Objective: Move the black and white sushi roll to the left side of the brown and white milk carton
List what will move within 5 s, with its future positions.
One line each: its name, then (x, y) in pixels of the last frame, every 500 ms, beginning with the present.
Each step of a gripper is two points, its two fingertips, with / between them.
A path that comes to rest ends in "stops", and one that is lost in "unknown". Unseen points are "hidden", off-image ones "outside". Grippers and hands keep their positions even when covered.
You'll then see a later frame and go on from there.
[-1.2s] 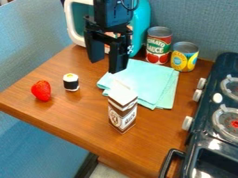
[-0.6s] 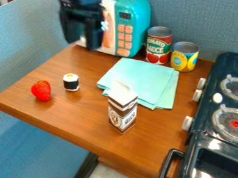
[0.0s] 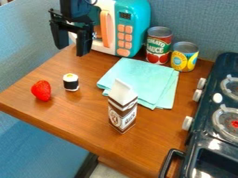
black and white sushi roll: (71, 82) (71, 82) (71, 82) (71, 82) (71, 82) (71, 82) (71, 82) (70, 83) (79, 89) (88, 95) (89, 103)
black robot gripper: (63, 48)/(82, 55) (58, 58)/(77, 66) (52, 64)/(71, 71) (51, 66)/(70, 73) (50, 68)/(68, 75) (52, 73)/(69, 80) (56, 79)/(73, 87) (60, 88)/(74, 93) (69, 95)/(82, 100) (79, 101)/(91, 107) (81, 109)/(92, 116)

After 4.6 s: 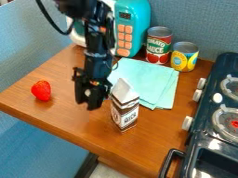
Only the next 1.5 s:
black and white sushi roll: (90, 97) (89, 105) (87, 106) (87, 106)
black robot gripper: (81, 103)/(93, 109) (81, 111)/(92, 117) (70, 108)/(87, 116) (60, 88)/(79, 97)

